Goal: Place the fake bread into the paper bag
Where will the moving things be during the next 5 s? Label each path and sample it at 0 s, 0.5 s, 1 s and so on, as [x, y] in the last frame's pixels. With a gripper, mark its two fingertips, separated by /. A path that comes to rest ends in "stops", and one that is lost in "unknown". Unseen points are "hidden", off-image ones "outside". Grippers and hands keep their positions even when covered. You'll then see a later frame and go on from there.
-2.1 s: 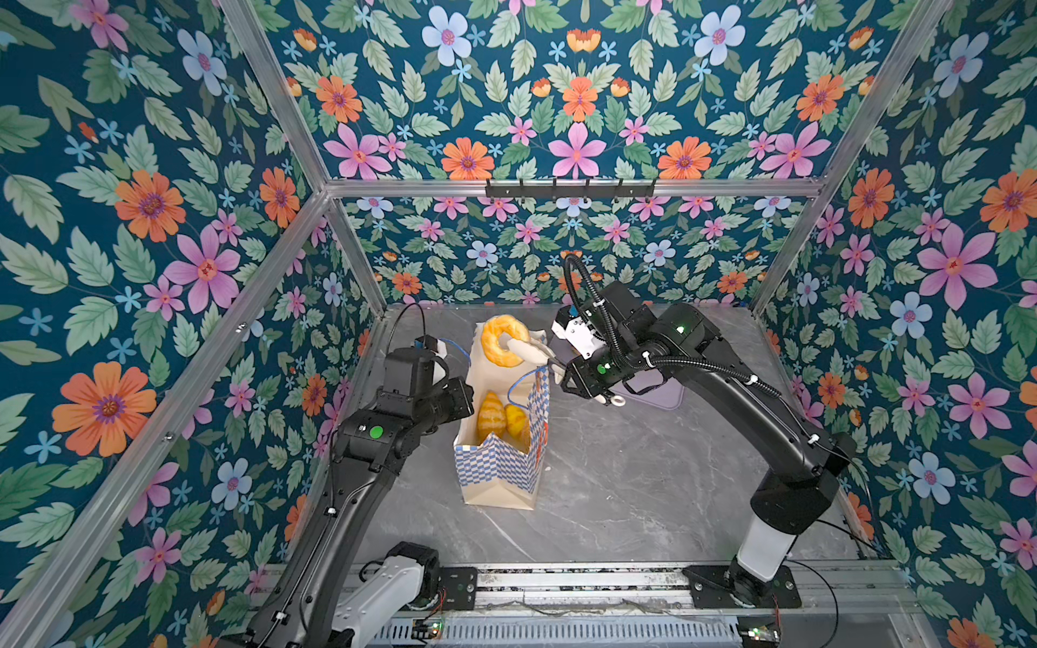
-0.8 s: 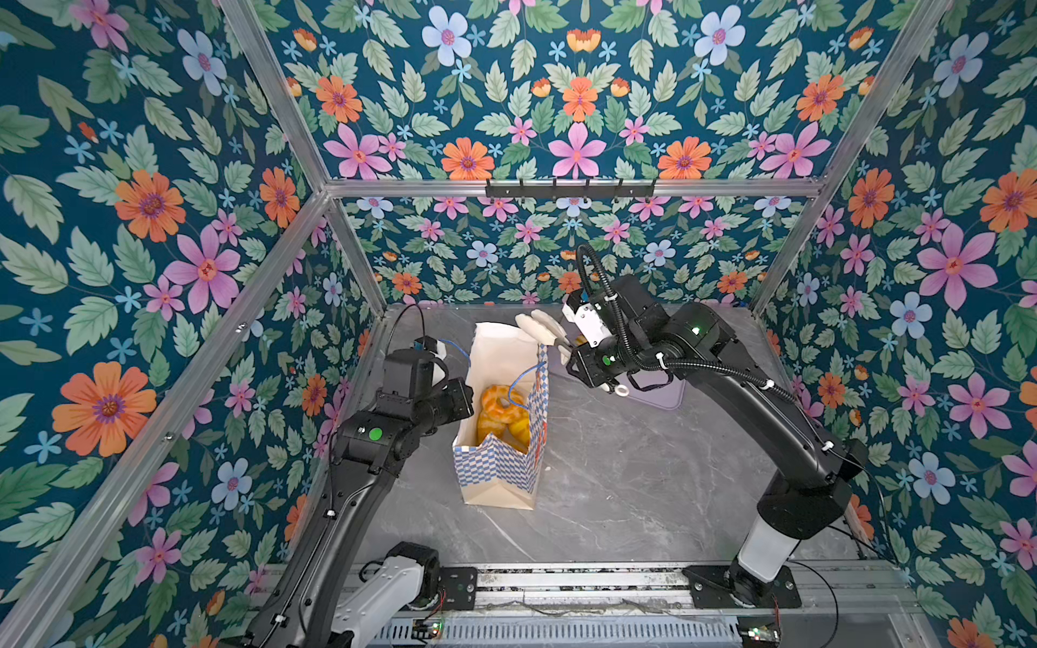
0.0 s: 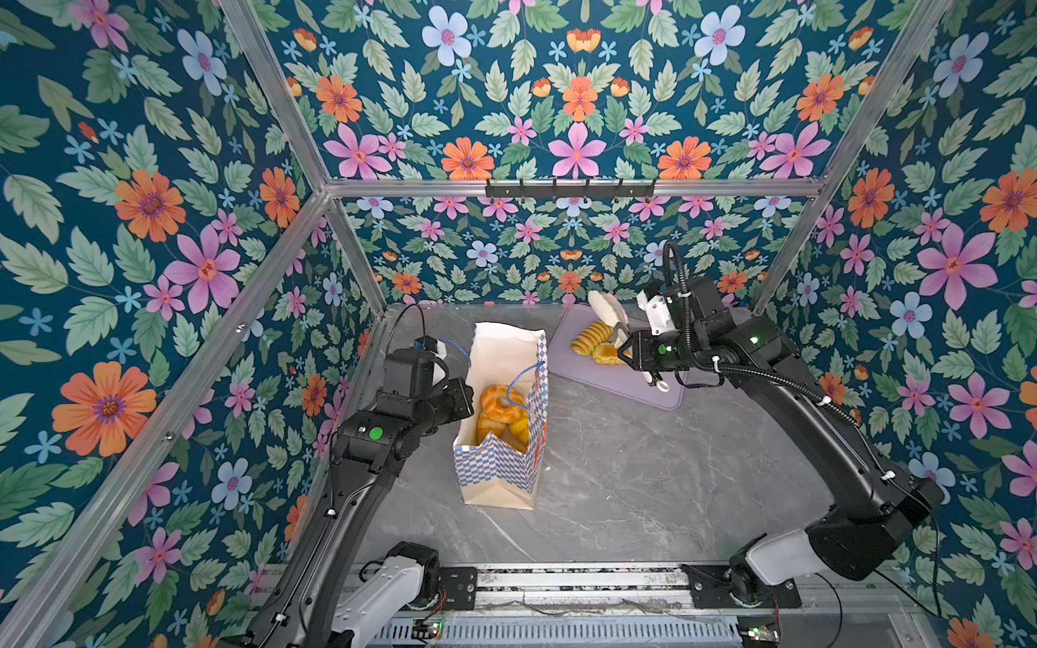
right gripper: [591, 293]/[606, 296] [608, 312]/[623, 314] [625, 331]/[641, 332] [638, 347]/[654, 347] [635, 348]/[652, 348] [633, 348]/[650, 348] [632, 347]/[648, 349] [633, 348]/[646, 351] [634, 348]/[645, 352] [640, 342]/[650, 346] [647, 337]/[657, 340]

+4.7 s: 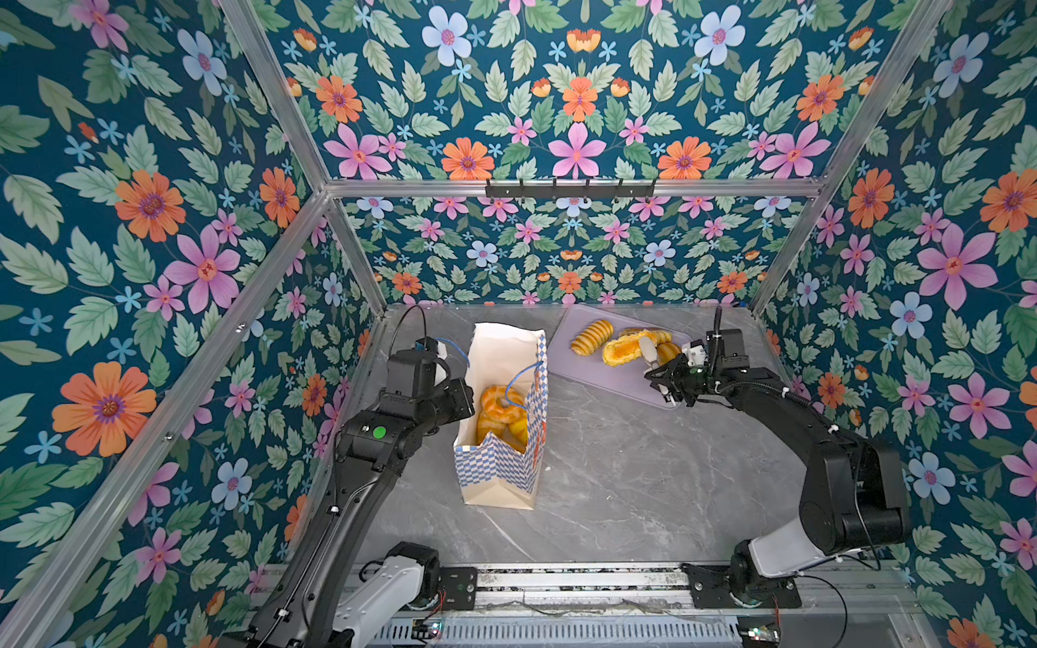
long ridged bread loaf: [629, 347] [635, 343] [643, 334] [650, 325] [649, 320] [633, 307] [603, 298] [572, 302] [544, 314] [518, 331] [502, 352]
right gripper: [643, 339]/[653, 342] [650, 335]/[659, 339] [658, 324]/[667, 329] [665, 314]/[673, 320] [663, 308]/[671, 314] [648, 293]/[657, 298] [617, 281]/[627, 285] [582, 282]/[593, 285] [550, 293]/[561, 295] [519, 311]/[531, 312] [501, 324]/[514, 323]

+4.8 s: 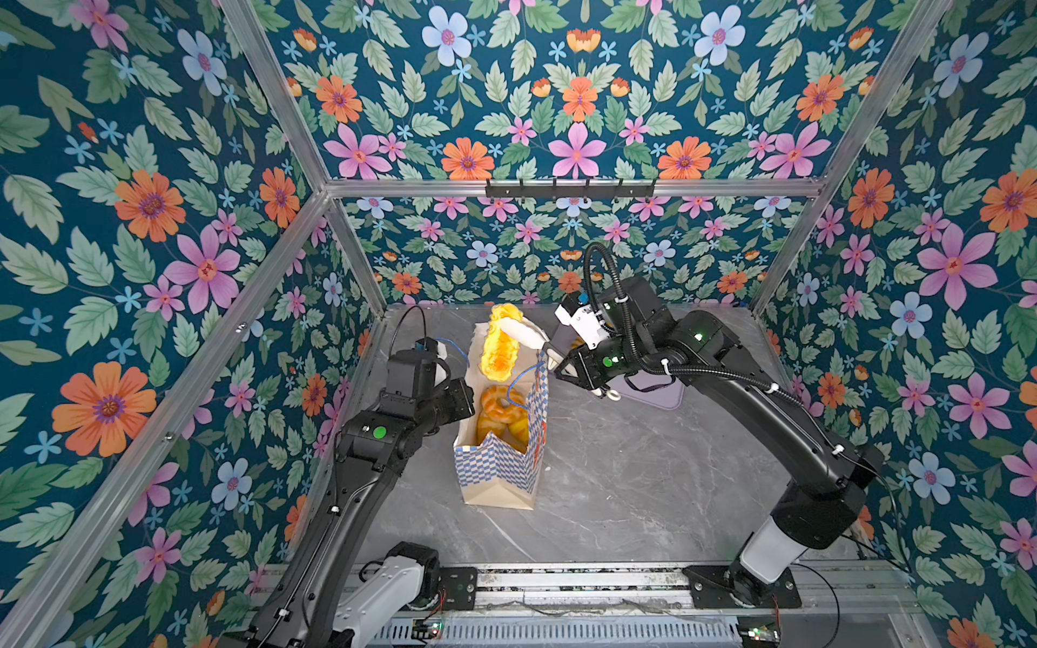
long ridged bread loaf: [502, 342] [502, 367] [501, 392] [501, 416] [503, 422] stops
right gripper: [501, 322]/[512, 322] [502, 326]/[516, 323] [503, 330]/[520, 323] [504, 334]/[523, 324] [533, 300]/[553, 293] [573, 286]/[592, 284] [617, 294]/[634, 298] [642, 317]/[656, 322] [664, 339]/[678, 341] stops

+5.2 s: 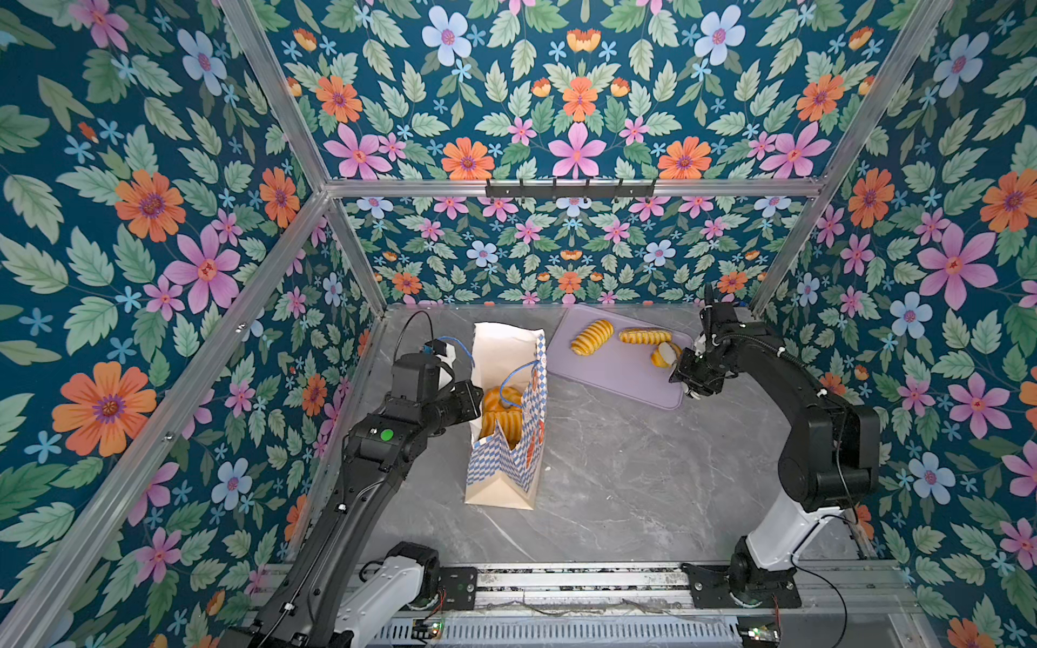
small round striped bun: [664, 355] [664, 355] [664, 355] [666, 356] [668, 356] [671, 346] [659, 323] [634, 304] [611, 286] [580, 279] [536, 292]
right gripper: [664, 347]/[680, 342] [659, 350]/[676, 344] [657, 353]/[674, 346] [661, 356]/[674, 348] [664, 355]/[677, 350] [666, 341]/[679, 342] [654, 320]/[668, 323] [629, 301]/[643, 305] [605, 284]/[622, 288] [574, 277]/[592, 280] [529, 291]/[548, 292]

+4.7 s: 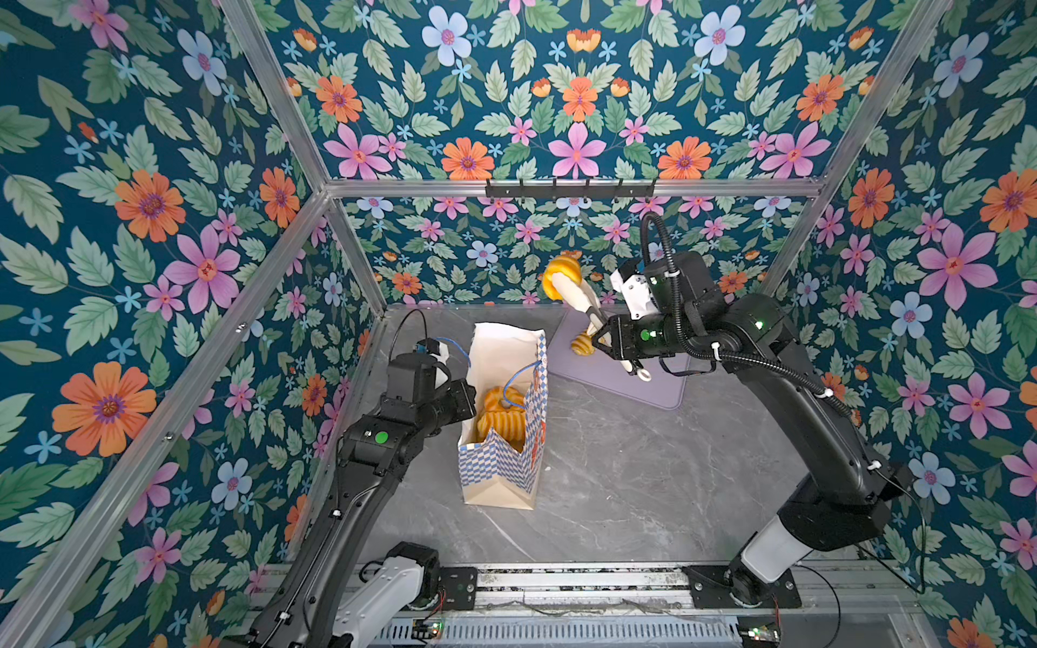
small round striped bun: [562, 279] [514, 303] [509, 326] [504, 347] [505, 349] [503, 363] [497, 390] stops
right gripper: [556, 277]/[574, 280] [506, 303]/[525, 301] [500, 326]/[520, 322] [494, 347]/[515, 342] [496, 351]/[518, 342] [495, 350]/[521, 338] [496, 343]/[524, 331] [513, 317]/[540, 309] [543, 292]/[570, 289] [593, 286]/[619, 290] [635, 308]/[656, 317]

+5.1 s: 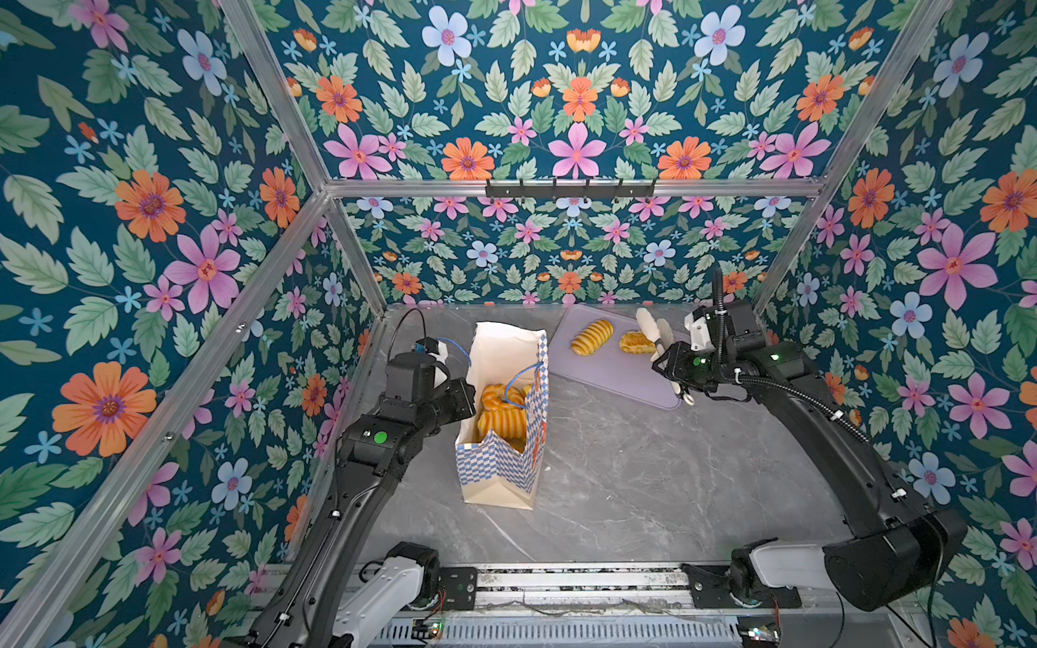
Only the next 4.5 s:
right gripper: [640, 311]/[661, 321] [653, 327]/[669, 337] [664, 333]/[675, 342] [662, 336]/[672, 343] [657, 335]/[668, 342] [654, 333]/[667, 340] [654, 334]/[666, 341] [657, 337]/[667, 342] [663, 336]/[671, 342] [672, 326]/[680, 334]

